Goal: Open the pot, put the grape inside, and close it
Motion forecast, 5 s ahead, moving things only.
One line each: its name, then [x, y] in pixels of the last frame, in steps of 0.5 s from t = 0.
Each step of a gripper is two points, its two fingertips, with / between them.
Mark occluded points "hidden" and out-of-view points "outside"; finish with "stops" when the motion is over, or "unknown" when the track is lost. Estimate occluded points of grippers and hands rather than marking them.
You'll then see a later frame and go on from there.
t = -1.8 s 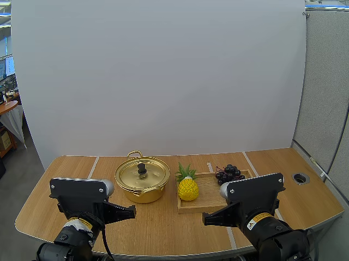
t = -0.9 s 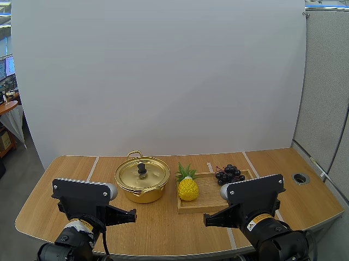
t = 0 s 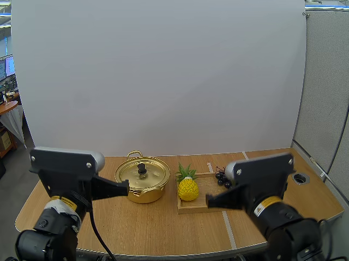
robot's left gripper: [98, 161]/[98, 161] [81, 119]/[81, 119] [57, 89]/[57, 89] [64, 99]/[64, 99] [96, 107]/[96, 107] [113, 123]/[113, 123] [103, 125]/[126, 127] [114, 131]/[138, 140] [132, 144]/[152, 155] [137, 152]/[154, 161] [139, 161]/[155, 169]
robot's right gripper: [234, 183]/[234, 183] [246, 123]/[246, 123] [257, 105]/[257, 105] [260, 112]/[260, 112] [240, 127]/[240, 127] [233, 140]/[233, 140] [220, 143]/[245, 139] stops

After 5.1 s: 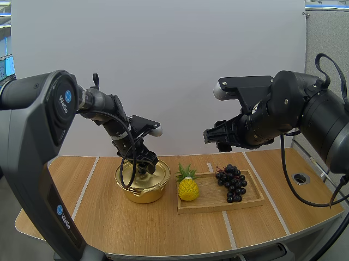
gold pot lid with black knob: [142, 173] [143, 173] [140, 160] [131, 116] [122, 52] [115, 16] [112, 0] stops
robot's left gripper: [139, 161]/[155, 170] [143, 166]/[149, 170] [141, 151]/[147, 155] [130, 102]/[137, 108] [117, 38]/[126, 44] outside stops
robot's right gripper: [217, 143]/[247, 139] [217, 143]/[247, 139] [217, 143]/[247, 139] [217, 143]/[247, 139] [217, 143]/[247, 139] [220, 143]/[251, 138] [238, 140]/[268, 134] [231, 153]/[256, 147] [230, 166]/[253, 161] [226, 176]/[248, 171] [224, 187]/[245, 183]

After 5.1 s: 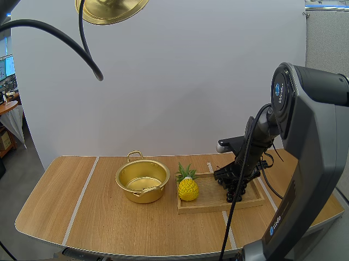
bunch of dark grapes: [232, 182] [233, 182] [233, 181] [235, 175] [238, 151] [231, 132] [203, 130] [174, 128] [150, 142] [142, 159] [142, 171]
robot's right gripper: [224, 188]/[245, 184] [226, 188]/[244, 185] [227, 187]/[242, 185] [230, 176]/[240, 174] [239, 143]/[241, 143] [228, 118]/[230, 118] [201, 111]/[203, 110] [170, 115]/[172, 115] [146, 132]/[148, 131] [139, 150]/[140, 150] [139, 162]/[141, 162]

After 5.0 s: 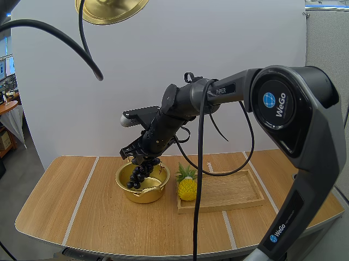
bunch of dark grapes: [142, 171] [142, 177] [147, 179] stops
robot's right gripper: [139, 162]/[141, 162] [135, 174]/[136, 173] [144, 182]/[145, 181] [144, 182]/[146, 182] [133, 176]/[153, 166] [131, 135]/[155, 126] [159, 100]/[190, 91] [191, 116]/[225, 104] [205, 169]/[237, 155] [225, 172]/[227, 171] [227, 174]/[227, 174]

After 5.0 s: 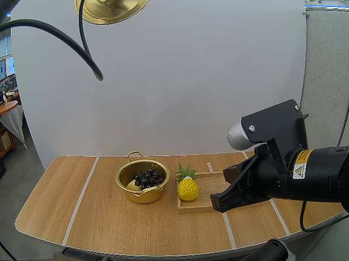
gold pot lid with black knob: [112, 0] [112, 0] [118, 32] [120, 51] [125, 101] [128, 138] [133, 156] [139, 170] [140, 171] [142, 172] [142, 173]
robot's left gripper: outside outside [110, 6]/[120, 11] [114, 32]/[124, 38] [123, 84]/[131, 90] [127, 128]/[134, 134] [134, 148]/[140, 153] [140, 159]/[145, 163] [142, 160]/[148, 164] [144, 163]/[149, 167] [144, 166]/[149, 169]

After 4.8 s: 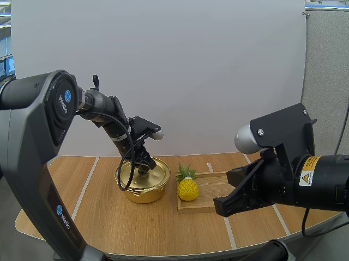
robot's left gripper: [144, 166]/[149, 170] [141, 164]/[152, 172] [135, 125]/[152, 139] [121, 86]/[142, 109] [93, 61]/[128, 92] [100, 99]/[102, 100] [102, 131]/[102, 131] [89, 111]/[89, 111] [94, 129]/[94, 129] [100, 167]/[100, 167] [107, 183]/[107, 183]
robot's right gripper: [230, 177]/[230, 177] [230, 177]/[230, 177] [230, 177]/[230, 177] [230, 177]/[230, 177] [230, 177]/[230, 177] [234, 175]/[234, 175] [243, 146]/[243, 146] [251, 122]/[251, 122] [240, 156]/[240, 156] [232, 186]/[232, 186] [232, 192]/[232, 192]

